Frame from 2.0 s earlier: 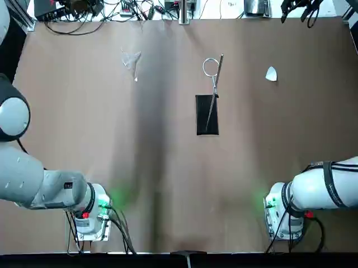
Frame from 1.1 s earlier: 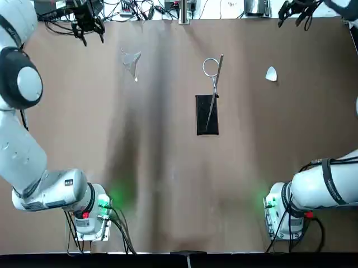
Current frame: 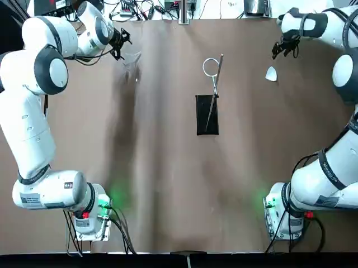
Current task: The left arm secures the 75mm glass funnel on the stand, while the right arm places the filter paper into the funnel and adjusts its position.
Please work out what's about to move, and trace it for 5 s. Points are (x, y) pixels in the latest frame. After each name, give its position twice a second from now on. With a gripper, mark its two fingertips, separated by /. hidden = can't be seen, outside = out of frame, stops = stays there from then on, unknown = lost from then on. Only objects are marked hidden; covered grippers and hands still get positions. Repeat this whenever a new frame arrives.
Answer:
clear glass funnel: (131, 61) (132, 61) (132, 61) (133, 60) (133, 59) (133, 57) (132, 52) (131, 44) (135, 39) (142, 44) (144, 43)
white folded filter paper: (271, 74) (271, 74) (271, 74) (271, 74) (271, 73) (275, 61) (271, 43) (262, 34) (255, 25) (252, 22) (251, 21)
left gripper: (124, 60)/(132, 44) (126, 58)/(132, 47) (127, 55)/(131, 49) (128, 53)/(130, 50) (128, 50)/(130, 48) (127, 44)/(129, 43) (124, 36)/(126, 35) (124, 32)/(126, 30) (131, 32)/(133, 31) (139, 37)/(141, 36) (142, 37)/(145, 35)
right gripper: (274, 59)/(285, 56) (272, 65)/(280, 63) (271, 71)/(275, 70) (272, 72)/(274, 71) (273, 71)/(275, 71) (277, 60)/(280, 59) (273, 43)/(276, 43) (265, 35)/(267, 35) (258, 27)/(260, 27) (255, 24)/(257, 25) (254, 24)/(256, 25)

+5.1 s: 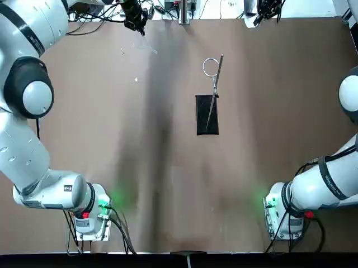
clear glass funnel: (144, 43) (148, 43) (153, 45) (159, 40) (182, 33) (201, 32) (212, 30) (216, 31) (216, 35) (215, 45) (215, 54)
white folded filter paper: (251, 21) (251, 21) (251, 21) (251, 21) (251, 21) (251, 21) (251, 21) (251, 21) (251, 21) (251, 21) (242, 22)
left gripper: (143, 36)/(145, 35) (146, 38)/(149, 36) (151, 41)/(153, 39) (156, 37)/(159, 35) (179, 31)/(182, 30) (196, 31)/(199, 30) (205, 30)/(208, 28) (208, 33)/(212, 31) (208, 40)/(212, 39) (209, 51)/(213, 50) (208, 60)/(211, 58)
right gripper: (254, 24)/(256, 25) (254, 24)/(256, 25) (254, 24)/(256, 25) (254, 24)/(256, 25) (254, 24)/(256, 25) (254, 24)/(256, 25) (254, 24)/(256, 25) (254, 24)/(256, 25) (254, 24)/(256, 25) (254, 24)/(256, 25) (244, 26)/(246, 27)

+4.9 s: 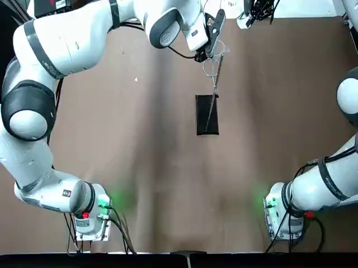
clear glass funnel: (215, 52) (214, 57) (214, 61) (213, 64) (212, 68) stops
white folded filter paper: (244, 22) (237, 24) (234, 25) (233, 26) (232, 26) (224, 32) (219, 38) (211, 51) (210, 55) (209, 59) (209, 63)
left gripper: (208, 59)/(211, 56) (208, 64)/(211, 62) (207, 68)/(211, 66) (206, 72)/(211, 70) (206, 75)/(210, 73) (197, 74)/(204, 72) (178, 56)/(181, 54) (141, 46)/(145, 44) (111, 36)/(128, 43) (100, 34)/(118, 38) (91, 25)/(110, 26)
right gripper: (246, 25)/(248, 26) (239, 27)/(241, 28) (236, 28)/(238, 29) (235, 29)/(237, 30) (234, 29)/(236, 30) (227, 34)/(229, 36) (222, 40)/(224, 41) (214, 52)/(216, 53) (213, 56)/(215, 57) (212, 60)/(214, 61) (211, 62)/(216, 64)

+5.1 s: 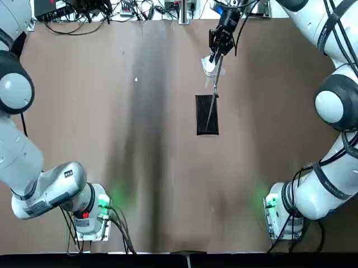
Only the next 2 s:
left gripper: (90, 23)/(109, 24) (76, 18)/(94, 15) (66, 17)/(85, 14) (63, 17)/(82, 14) (59, 16)/(79, 14)
right gripper: (210, 62)/(216, 64) (212, 62)/(217, 64) (217, 61)/(222, 62) (238, 51)/(243, 52) (267, 36)/(274, 36)

